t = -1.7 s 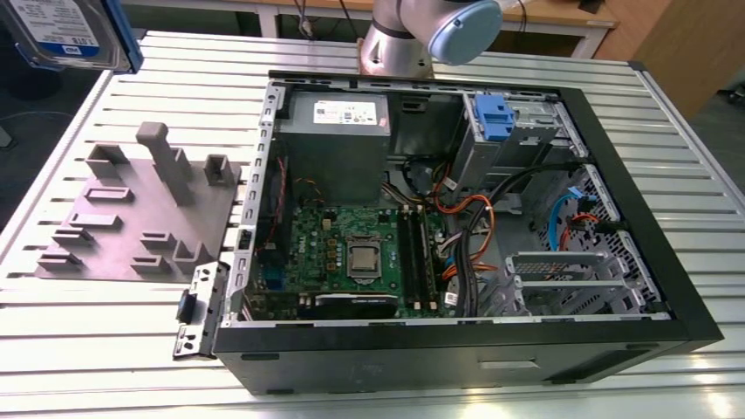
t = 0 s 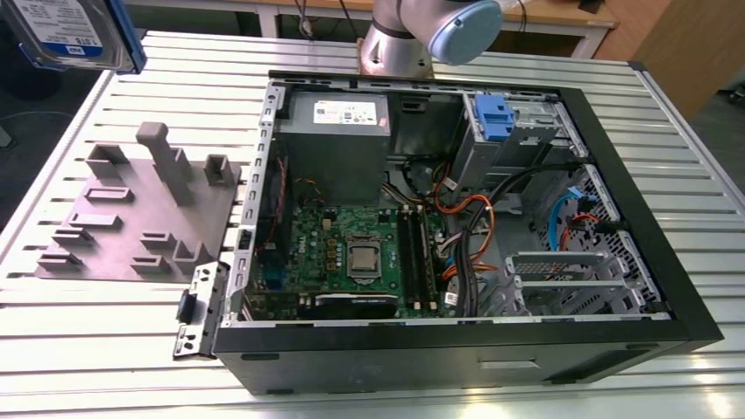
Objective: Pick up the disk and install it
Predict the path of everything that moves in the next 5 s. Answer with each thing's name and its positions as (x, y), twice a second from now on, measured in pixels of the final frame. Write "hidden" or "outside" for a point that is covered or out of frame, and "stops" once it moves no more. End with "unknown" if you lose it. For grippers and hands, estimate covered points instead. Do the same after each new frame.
hard disk in blue caddy: (74, 31) (76, 31) (79, 32) (82, 33) (83, 33) (84, 33) (86, 33) (88, 33) stops

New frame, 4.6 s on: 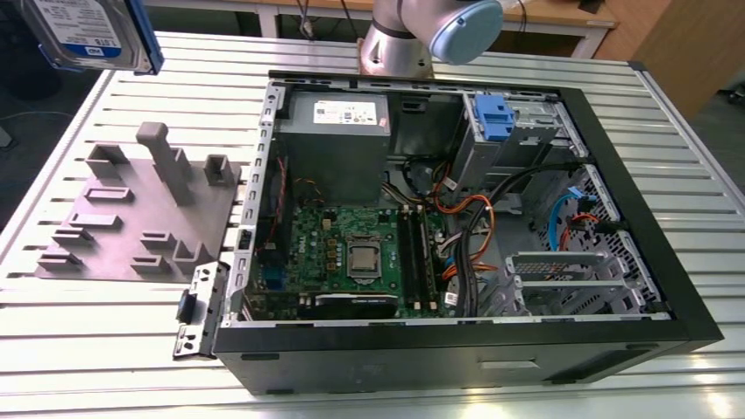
hard disk in blue caddy: (92, 33) (93, 33) (94, 33) (95, 33) (95, 33) (95, 33) (95, 33) (95, 33) (95, 35) (104, 38) (111, 39)

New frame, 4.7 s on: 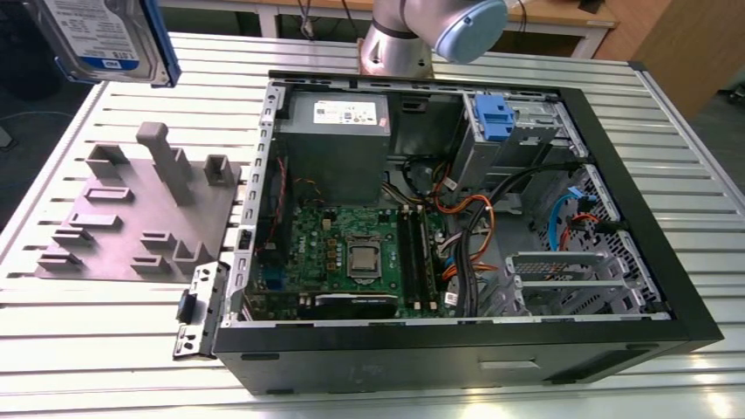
hard disk in blue caddy: (107, 38) (113, 39) (119, 40) (125, 41) (131, 42) (134, 42) (136, 42) (138, 42) (140, 42) (145, 42) (147, 42)

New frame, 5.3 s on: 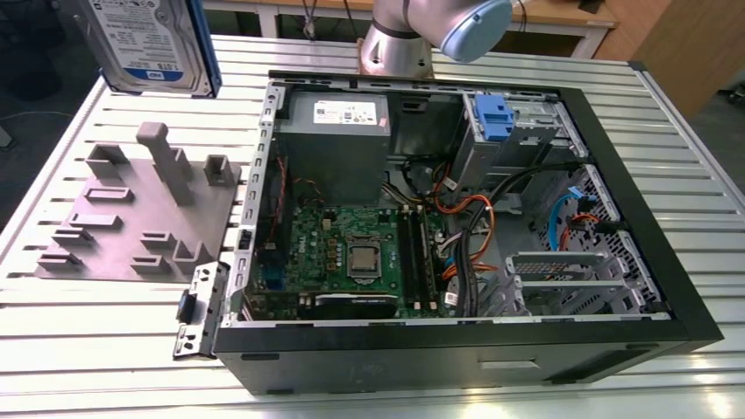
hard disk in blue caddy: (148, 42) (149, 42) (150, 42) (151, 42) (152, 42) (153, 42) (155, 42) (158, 42) (162, 43) stops

